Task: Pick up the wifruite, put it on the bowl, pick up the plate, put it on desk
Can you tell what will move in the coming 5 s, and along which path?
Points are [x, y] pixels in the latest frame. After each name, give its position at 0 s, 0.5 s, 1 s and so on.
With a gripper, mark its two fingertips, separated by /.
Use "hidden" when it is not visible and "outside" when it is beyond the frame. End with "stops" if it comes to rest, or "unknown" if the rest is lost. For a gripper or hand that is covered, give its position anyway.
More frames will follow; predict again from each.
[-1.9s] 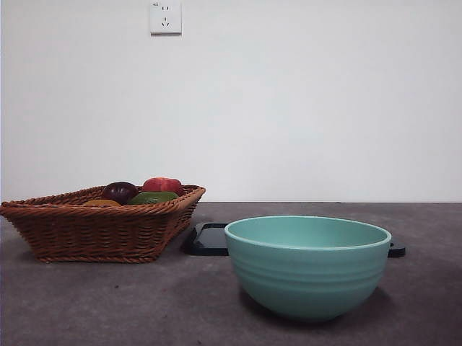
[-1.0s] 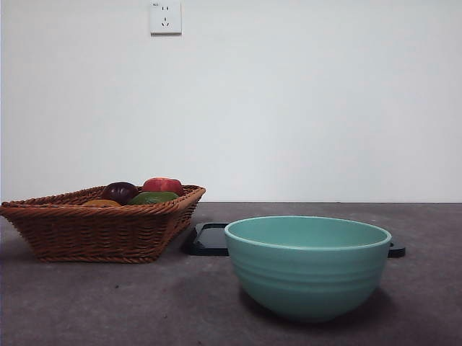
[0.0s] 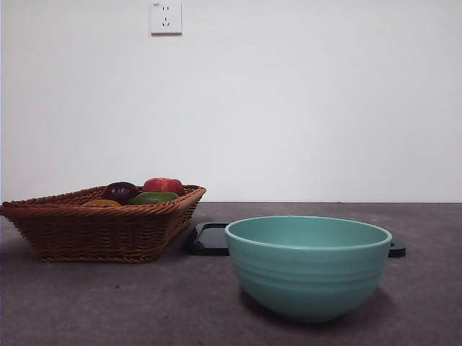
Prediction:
orange fruit: [101, 216] [101, 216] [101, 216] [101, 216] [101, 216] [99, 213] [122, 113] [210, 49] [296, 148] [306, 246] [307, 262]
left gripper: outside [20, 4]/[65, 0] [47, 2]/[107, 0] [54, 128]/[122, 124] [69, 201]/[134, 200] [78, 214]/[123, 214] [99, 112]/[148, 118] [179, 53]/[247, 54] [264, 155]/[339, 163] [278, 250]/[347, 260] [270, 259]/[360, 264]

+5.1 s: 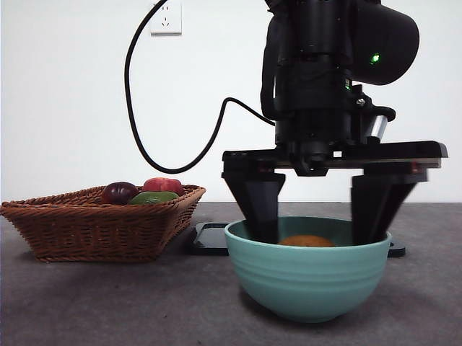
orange fruit: [308, 264] [308, 264] [308, 264] [308, 264] [308, 264] [308, 264] [308, 264] [308, 264] [317, 262] [307, 250] [289, 184]
teal bowl: [308, 266] [308, 266] [308, 266] [308, 266] [308, 266] [308, 266] [308, 266] [308, 266] [319, 265] [309, 255] [287, 186]
left gripper: [269, 259]/[365, 264] [289, 109]/[396, 84] outside outside outside outside outside outside outside outside outside
right gripper: outside outside outside outside outside outside [348, 136]/[436, 164] [353, 223]/[436, 226] [367, 255]/[395, 249] [356, 242]/[365, 238] [325, 178]/[331, 177]

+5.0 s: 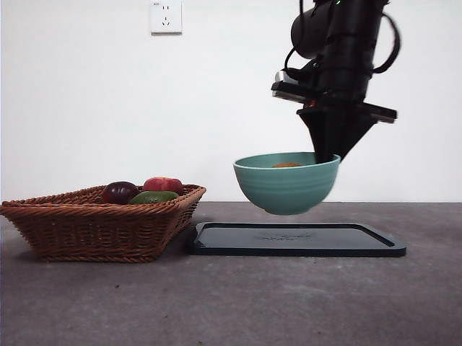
teal bowl: [287, 182] [281, 218] stops
left gripper: outside outside outside outside outside outside outside [178, 37]/[253, 0] [220, 130]/[296, 119] [251, 186]/[319, 181] [253, 211]/[317, 209]
right gripper: [324, 175]/[330, 174] [314, 212]/[321, 211] [300, 199]/[338, 205] [359, 46]/[425, 54] outside outside outside outside outside outside outside

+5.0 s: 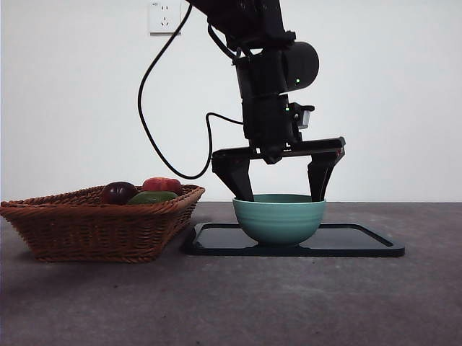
orange fruit: hidden hidden [280, 159] [244, 90] [143, 25] [104, 80] [118, 173] [120, 203] [122, 217] stops
left gripper: [253, 212]/[317, 210] [261, 217]/[300, 215] [263, 159]/[302, 161] [222, 89]/[268, 90] [116, 18]/[173, 23] [81, 79]/[133, 84] [99, 171]/[144, 177] [97, 204]/[145, 205] [89, 168]/[148, 164] outside outside

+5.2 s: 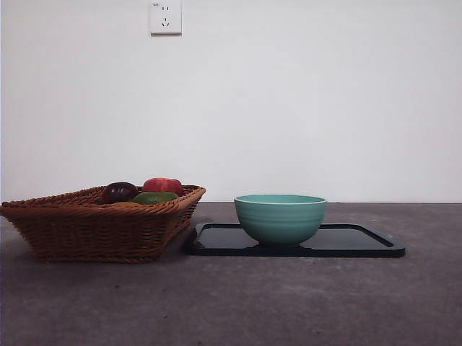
teal bowl: [281, 219] [281, 219] [281, 219] [281, 219] [281, 219] [282, 209] [296, 161] [318, 97] [305, 241] [300, 270] [298, 271]
right gripper: outside outside [323, 111]/[412, 140] [298, 145]/[374, 164] [293, 202]/[345, 217] [310, 203]/[330, 209] [335, 158]/[343, 158] [364, 97]/[376, 97] [358, 240]/[368, 238] [350, 250]/[382, 254] [355, 138]/[450, 174]

